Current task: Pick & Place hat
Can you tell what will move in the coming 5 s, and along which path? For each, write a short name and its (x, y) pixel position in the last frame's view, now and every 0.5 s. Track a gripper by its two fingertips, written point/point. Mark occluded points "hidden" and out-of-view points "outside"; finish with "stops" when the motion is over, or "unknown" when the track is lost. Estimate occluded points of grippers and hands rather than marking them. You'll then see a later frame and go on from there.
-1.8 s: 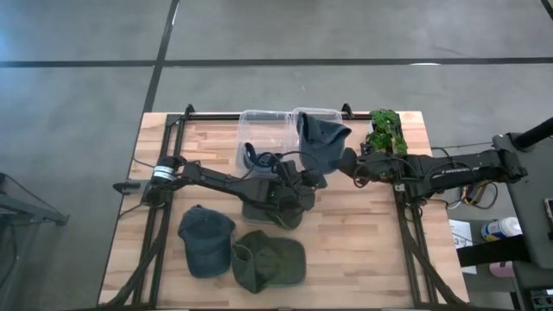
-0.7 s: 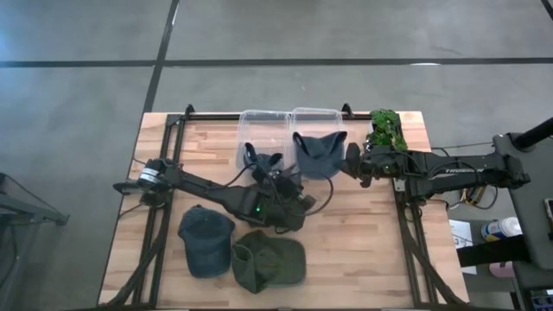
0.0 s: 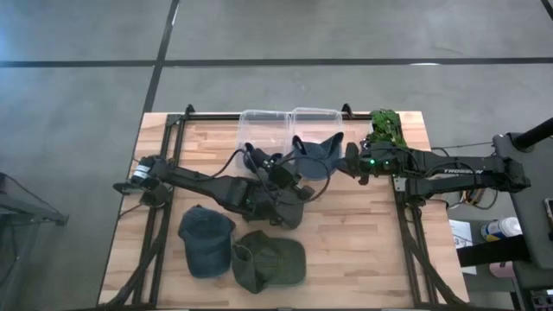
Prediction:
robot's left gripper: (294, 151)/(299, 155) (293, 153)/(298, 156) (287, 156)/(292, 160) (287, 155)/(292, 158) (280, 158)/(285, 161) (274, 154)/(279, 156) (249, 145)/(254, 148) (235, 147)/(239, 151) (238, 111)/(243, 114) (276, 129)/(277, 134) (303, 166)/(302, 172)
robot's right gripper: (331, 164)/(332, 166) (332, 173)/(336, 175) (347, 163)/(350, 165) (339, 150)/(343, 152) (326, 156)/(329, 158) (332, 158)/(336, 160) (345, 159)/(349, 160) (358, 176)/(363, 173) (362, 181)/(367, 177) (362, 182)/(367, 178) (361, 188)/(364, 183)

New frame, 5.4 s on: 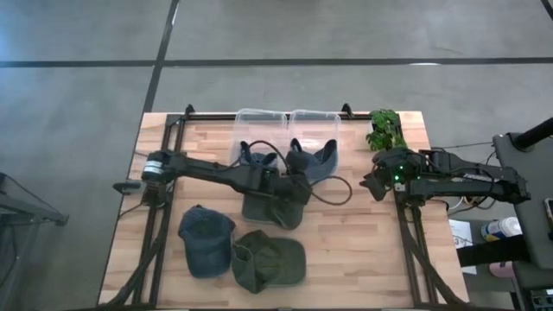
folded blue cap: (314, 162) (308, 146) (302, 131) (296, 116) (265, 128) (259, 140) (261, 147) (263, 151) stops
robot's left gripper: (305, 174)/(303, 179) (308, 173)/(307, 177) (312, 167)/(312, 167) (297, 135)/(297, 135) (262, 138)/(262, 138) (259, 154)/(259, 154) (258, 162)/(258, 163) (267, 162)/(267, 164) (262, 156)/(261, 159) (245, 179)/(245, 182) (223, 223)/(223, 227)
robot's right gripper: (360, 184)/(364, 179) (360, 184)/(364, 178) (360, 184)/(364, 178) (361, 183)/(365, 178) (361, 183)/(364, 177) (360, 183)/(364, 177) (360, 183)/(364, 177) (360, 183)/(364, 177) (360, 183)/(364, 178) (353, 186)/(355, 180) (339, 218)/(341, 212)

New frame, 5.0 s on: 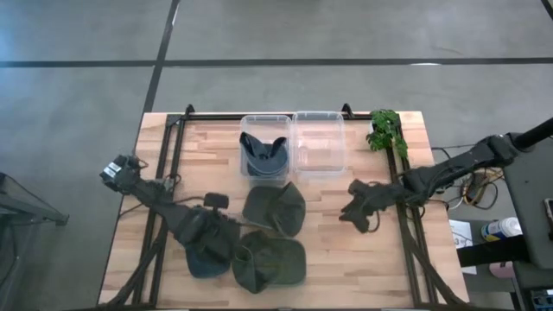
blue baseball cap: (206, 241) (206, 241) (206, 241) (206, 241) (206, 241) (206, 241) (206, 241) (206, 237) (205, 232) (205, 232) (205, 225)
robot's left gripper: (223, 223)/(223, 227) (208, 261)/(208, 265) (212, 281)/(214, 283) (221, 296)/(224, 298) (210, 298)/(209, 302) (211, 283)/(210, 286) (211, 281)/(210, 284) (208, 273)/(209, 276) (201, 248)/(202, 250) (213, 276)/(214, 279) (200, 269)/(201, 272)
robot's right gripper: (339, 218)/(341, 212) (328, 234)/(333, 228) (328, 259)/(332, 252) stops

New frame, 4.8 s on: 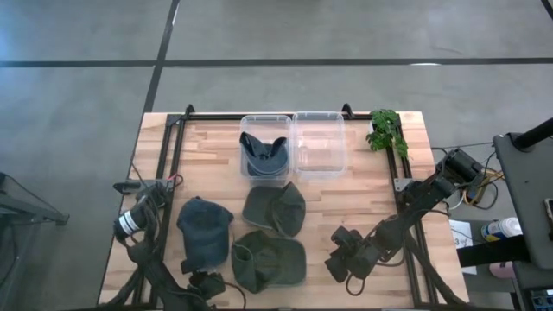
blue baseball cap: (205, 232) (206, 214) (206, 214) (206, 214) (206, 214) (206, 214) (205, 214) (203, 208) (200, 196) (200, 184) (213, 187)
robot's left gripper: (207, 277)/(208, 280) (199, 249)/(200, 251) (206, 243)/(208, 245) (217, 268)/(220, 269) (214, 260)/(214, 263) (210, 249)/(211, 256) (207, 242)/(208, 249) (206, 237)/(208, 244) (201, 218)/(204, 225) (197, 202)/(198, 205) (205, 201)/(205, 201)
robot's right gripper: (325, 262)/(330, 256) (326, 261)/(330, 255) (326, 261)/(331, 255) (325, 260)/(330, 254) (325, 260)/(330, 254) (324, 258)/(328, 251) (323, 257)/(328, 250) (325, 256)/(330, 249) (325, 255)/(330, 248) (324, 253)/(329, 246) (321, 248)/(326, 241)

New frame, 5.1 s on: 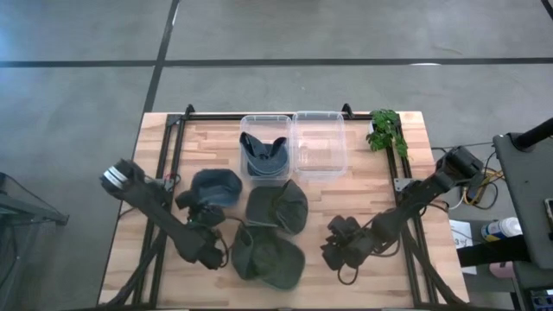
blue baseball cap: (216, 188) (241, 202) (263, 181) (280, 199) (287, 197) (289, 187) (291, 177) (296, 174) (285, 153) (287, 150) (284, 145)
robot's left gripper: (207, 202)/(207, 202) (214, 196)/(214, 196) (225, 173)/(225, 174) (237, 191)/(237, 191) (251, 194)/(251, 194) (244, 166)/(244, 166) (261, 180)/(261, 180) (267, 181)/(267, 181) (256, 155)/(256, 155) (251, 147)/(251, 147) (248, 143)/(248, 143)
robot's right gripper: (321, 247)/(325, 240) (323, 237)/(327, 230) (320, 222)/(322, 215) (331, 204)/(332, 197) (319, 210)/(320, 203) (329, 200)/(331, 197) (304, 172)/(304, 172) (301, 154)/(301, 154) (309, 167)/(309, 167) (350, 141)/(350, 141) (302, 132)/(302, 132)

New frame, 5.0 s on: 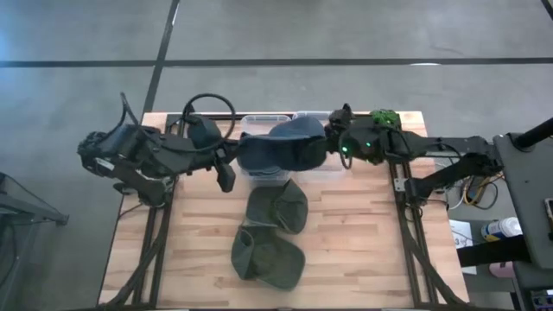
blue baseball cap: (284, 145) (286, 134) (287, 102) (288, 110) (288, 114) (280, 114) (278, 121) (275, 122) stops
robot's left gripper: (248, 143)/(248, 143) (258, 135)/(258, 135) (259, 116)/(259, 116) (267, 120)/(267, 121) (271, 125)/(271, 125) (266, 121)/(266, 121) (265, 138)/(265, 138) (262, 142)/(262, 142) stops
robot's right gripper: (302, 132)/(302, 132) (282, 132)/(282, 132) (295, 105)/(295, 105) (286, 105)/(286, 105) (283, 111)/(283, 111) (295, 104)/(295, 104) (280, 126)/(281, 126) (280, 133)/(280, 133) (277, 116)/(277, 116) (284, 127)/(284, 127) (289, 121)/(289, 121)

